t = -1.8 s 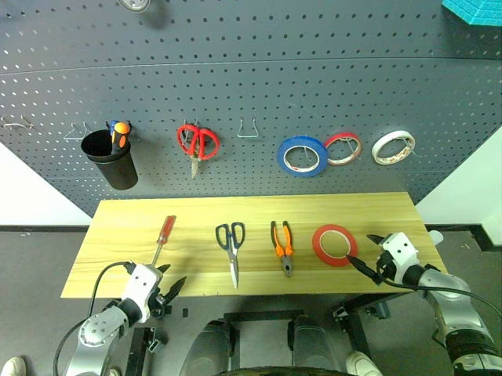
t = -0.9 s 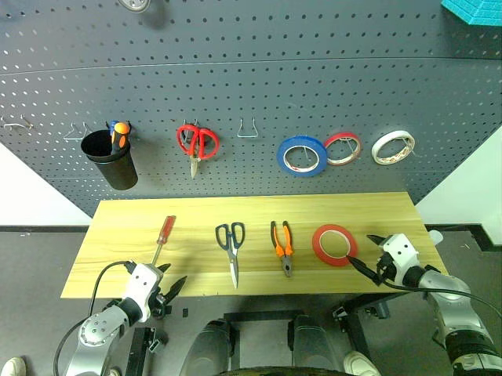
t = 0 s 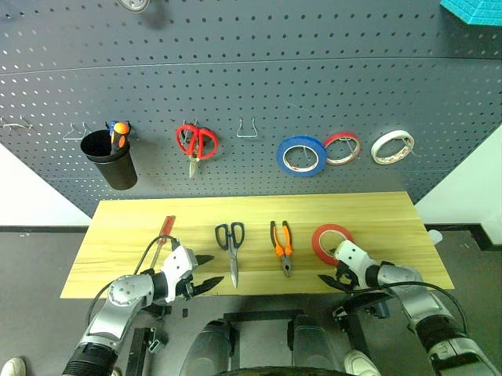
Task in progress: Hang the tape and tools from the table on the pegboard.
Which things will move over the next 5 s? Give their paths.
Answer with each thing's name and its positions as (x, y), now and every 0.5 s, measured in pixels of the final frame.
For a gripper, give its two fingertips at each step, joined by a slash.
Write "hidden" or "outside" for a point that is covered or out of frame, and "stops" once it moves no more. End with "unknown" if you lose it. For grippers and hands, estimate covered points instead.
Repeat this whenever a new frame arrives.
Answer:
large red tape roll: (334, 245) (333, 247) (345, 231) (358, 215) (355, 174) (347, 157) (340, 155) (341, 152) (335, 151) (329, 150) (330, 150)
orange-handled pliers: (282, 248) (282, 249) (282, 249) (282, 248) (282, 248) (282, 248) (280, 248) (281, 248) (278, 247) (275, 246) (268, 226)
red-handled screwdriver: (161, 243) (161, 244) (160, 244) (160, 244) (160, 244) (160, 244) (158, 244) (158, 244) (154, 246) (150, 248) (149, 248)
left gripper: (215, 257)/(224, 277) (225, 266)/(234, 288) (228, 239)/(239, 261) (232, 211)/(244, 233) (246, 208)/(258, 230) (247, 208)/(260, 229) (215, 211)/(227, 228) (185, 223)/(198, 237) (186, 222)/(198, 236) (187, 222)/(199, 236) (171, 207)/(186, 223)
right gripper: (318, 275)/(329, 251) (318, 268)/(329, 257) (333, 253)/(339, 242) (348, 239)/(349, 228) (344, 199)/(345, 188) (328, 202)/(331, 184) (290, 256)/(296, 223) (267, 249)/(272, 230) (265, 250)/(274, 237) (263, 251)/(276, 244) (263, 235)/(275, 226)

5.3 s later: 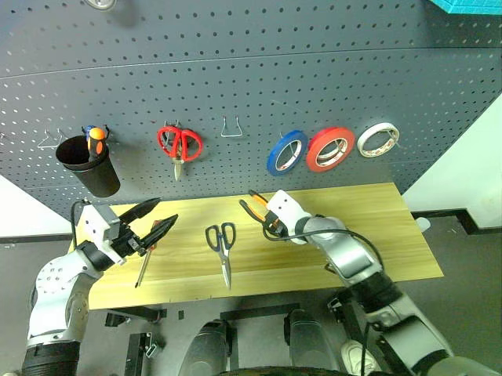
large red tape roll: (330, 150) (343, 139) (351, 130) (350, 125) (345, 126) (344, 127) (345, 127) (350, 130) stops
orange-handled pliers: (264, 214) (225, 134) (220, 70) (222, 42) (216, 46) (222, 72) (230, 95) (241, 94) stops
blue-handled scissors: (223, 250) (224, 242) (224, 237) (222, 235) (220, 236) (220, 236) (222, 235) (226, 233) stops
red-handled screwdriver: (149, 248) (149, 240) (147, 234) (145, 233) (144, 234) (144, 234) (145, 233) (150, 229) stops
left gripper: (161, 198)/(178, 215) (138, 180)/(162, 195) (139, 175)/(163, 191) (145, 180)/(168, 197) (143, 178)/(166, 195) (138, 180)/(162, 196) (138, 199)/(163, 211) (169, 235)/(200, 238) (209, 239)/(235, 244) (213, 238)/(234, 241) (218, 237)/(230, 239)
right gripper: (263, 226)/(275, 215) (225, 158)/(238, 129) (217, 99)/(236, 70) (214, 67)/(238, 44) (204, 68)/(232, 49) (211, 94)/(239, 66) (232, 160)/(255, 111) (275, 247)/(277, 203) (283, 252)/(285, 211) (292, 265)/(293, 224) (292, 266)/(294, 226)

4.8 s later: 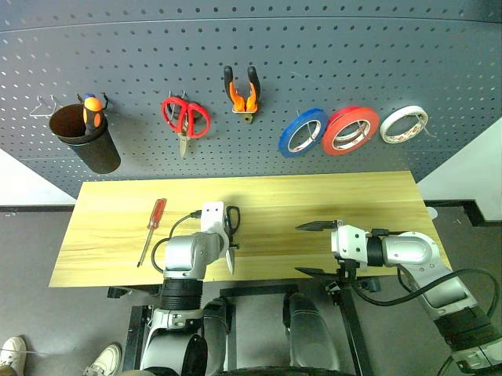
blue-handled scissors: (227, 234) (223, 234) (195, 195) (162, 147) (166, 139) (176, 137) (177, 133) (184, 134) (170, 134) (169, 135) (180, 137)
left gripper: (220, 237)/(233, 239) (216, 237)/(225, 239) (191, 202)/(198, 205) (161, 159)/(167, 162) (160, 150)/(170, 152) (146, 201)/(154, 201) (145, 220)/(151, 221) (157, 214)/(162, 217) (157, 215)/(163, 218) (158, 219)/(174, 224) (159, 219)/(171, 222)
right gripper: (294, 268)/(295, 228) (290, 263)/(292, 222) (273, 234)/(279, 191) (254, 200)/(263, 153) (252, 188)/(264, 143) (260, 198)/(273, 154) (264, 205)/(277, 164) (266, 210)/(279, 171) (268, 213)/(283, 173) stops

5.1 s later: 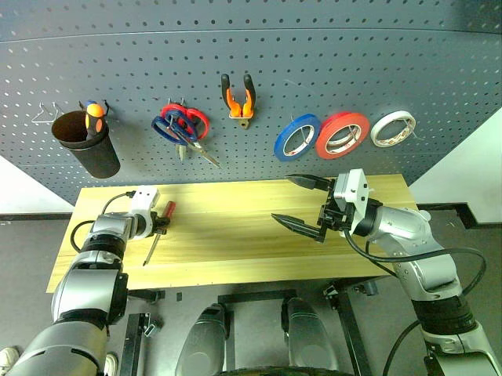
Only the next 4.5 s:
large red tape roll: (343, 136) (344, 137) (347, 139) (345, 139) (343, 139) (336, 139) (340, 149) (331, 148) (327, 152) (329, 154)
orange-handled pliers: (240, 101) (242, 102) (246, 103) (245, 103) (242, 103) (236, 107) (245, 117) (238, 119) (235, 125) (236, 126)
blue-handled scissors: (183, 137) (176, 136) (178, 136) (185, 137) (183, 137) (179, 140) (180, 146) (173, 149) (182, 156) (186, 157)
red-handled screwdriver: (160, 230) (106, 164) (41, 83) (42, 80) (86, 128) (88, 131) (106, 138) (101, 143) (104, 150) (107, 149)
left gripper: (159, 219)/(170, 222) (101, 151)/(113, 153) (30, 66)/(43, 67) (21, 37)/(39, 42) (54, 63)/(82, 74) (91, 161)/(129, 178) (134, 248)/(165, 262) (132, 264)/(161, 276) (139, 269)/(167, 281) (140, 271)/(168, 284)
right gripper: (271, 214)/(285, 176) (271, 192)/(282, 149) (271, 164)/(278, 114) (270, 162)/(278, 113) (271, 167)/(281, 122) (293, 196)/(307, 163) (322, 248)/(340, 224) (340, 257)/(358, 234) stops

